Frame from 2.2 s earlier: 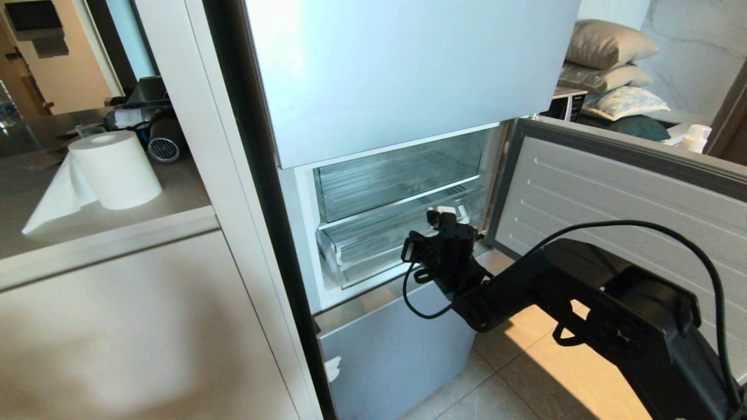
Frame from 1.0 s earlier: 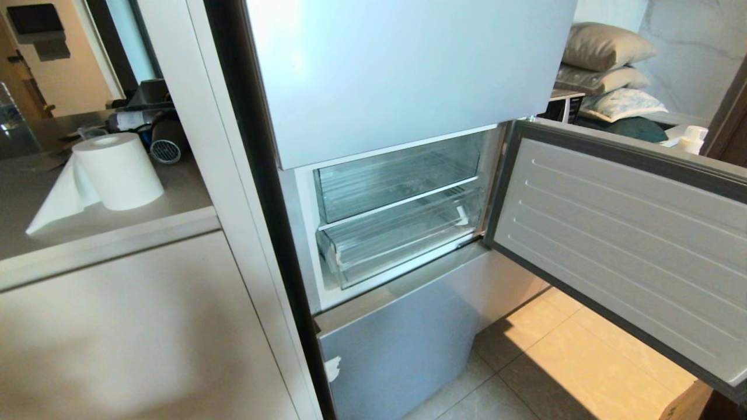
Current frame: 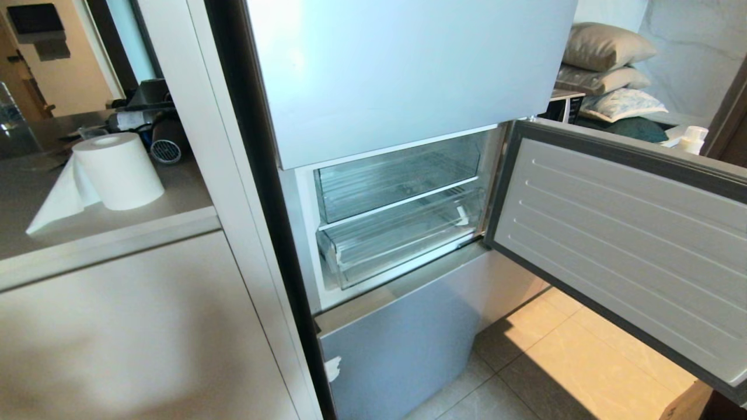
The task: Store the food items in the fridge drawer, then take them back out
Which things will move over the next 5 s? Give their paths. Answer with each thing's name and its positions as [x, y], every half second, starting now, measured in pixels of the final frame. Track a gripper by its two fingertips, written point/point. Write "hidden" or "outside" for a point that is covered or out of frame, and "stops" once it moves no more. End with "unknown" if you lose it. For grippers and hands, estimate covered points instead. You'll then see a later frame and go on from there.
robot's left gripper: outside [12, 418]/[14, 419] [177, 342]/[179, 343] [291, 300]/[293, 301] [325, 296]/[327, 297] [355, 274]/[357, 275] [355, 265]/[357, 266] [349, 259]/[350, 259] [346, 254]/[348, 254] [339, 244]/[341, 244] [161, 188]/[164, 188]

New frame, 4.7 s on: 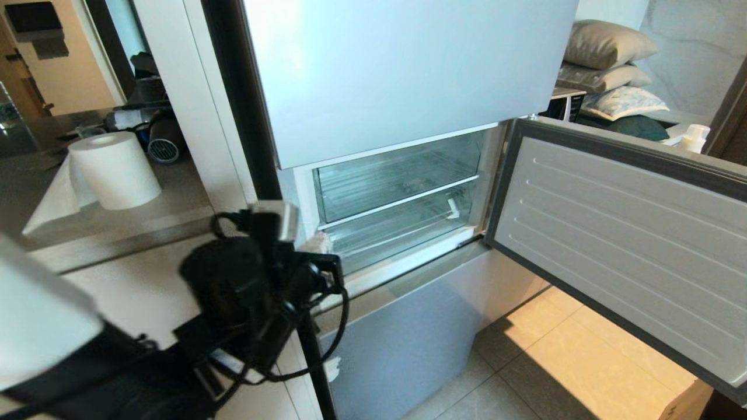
robot's left gripper: [316, 227]/[318, 227] [39, 197]/[43, 196] outside outside outside outside stops

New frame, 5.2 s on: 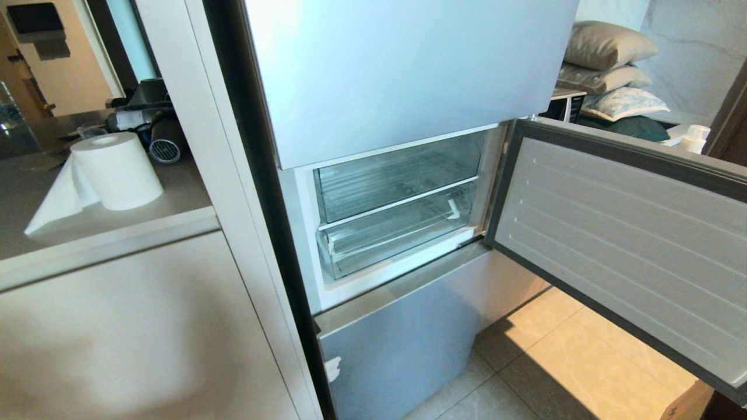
silver middle fridge door: [630, 241] [630, 248] [627, 258] [623, 268] [600, 275] [560, 278] [495, 264] [423, 232] [412, 219] stops
robot's right gripper: outside outside outside outside outside [665, 267]/[666, 268] [523, 230]/[524, 231] [431, 214]/[431, 214] [455, 227]/[456, 227] [658, 291]/[659, 290] outside

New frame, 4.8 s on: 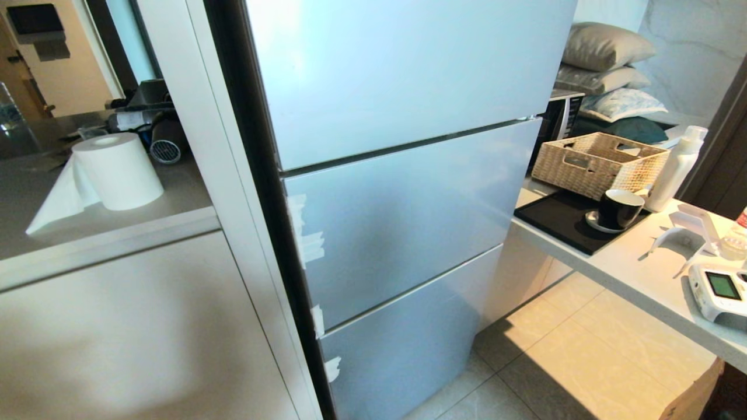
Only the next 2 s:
robot's right gripper: [724, 411]/[725, 410] outside outside stops

